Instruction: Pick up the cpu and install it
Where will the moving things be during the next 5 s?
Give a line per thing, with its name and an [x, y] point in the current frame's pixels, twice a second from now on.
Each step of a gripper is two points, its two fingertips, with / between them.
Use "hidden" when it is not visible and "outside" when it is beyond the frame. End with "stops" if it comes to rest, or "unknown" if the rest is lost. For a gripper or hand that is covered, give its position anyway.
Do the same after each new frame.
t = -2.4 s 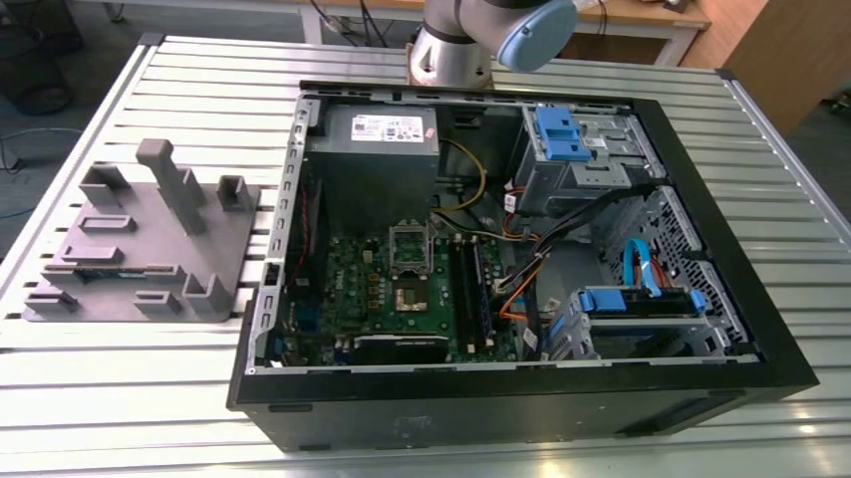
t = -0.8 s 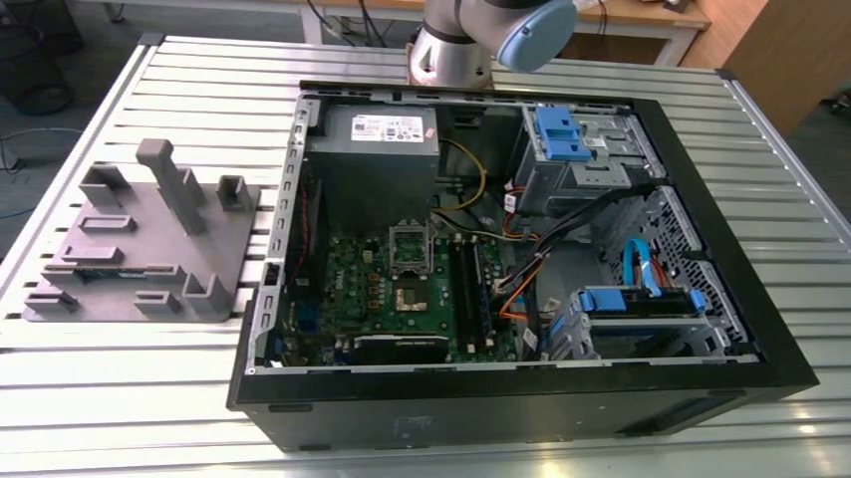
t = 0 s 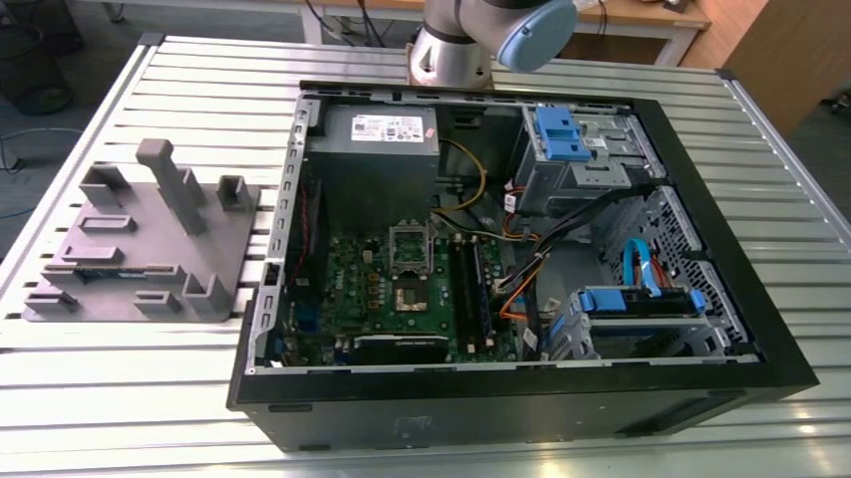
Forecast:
square silver CPU: hidden hidden hidden [1, 68] [17, 69] [43, 70] [69, 72] [96, 74] [122, 76] [147, 77] [173, 78]
gripper: outside outside [9, 83]/outside [33, 84]/outside [58, 85]/[9, 84] [86, 87]/[37, 85] [113, 89]/[66, 87] [137, 90]/[90, 89] [162, 92]/[115, 90] [186, 94]/[140, 92] [209, 95]/[164, 93]

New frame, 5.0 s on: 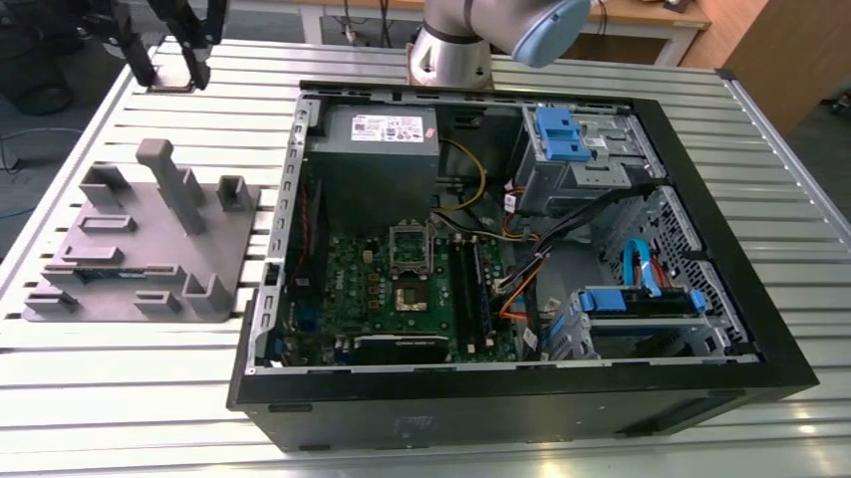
square silver CPU: [173, 78] [197, 80] [220, 82] [243, 84] [267, 85] [291, 86] [315, 87] [338, 89] [359, 90] [378, 92] [397, 94]
gripper: [209, 95]/[164, 93] [232, 96]/[187, 95] [255, 98]/[210, 96] [277, 99]/[233, 97] [299, 100]/[255, 99] [320, 102]/[277, 100] [342, 103]/[300, 101] [366, 105]/[324, 103] [390, 106]/[348, 105] [413, 108]/[372, 106] [434, 109]/[394, 108]

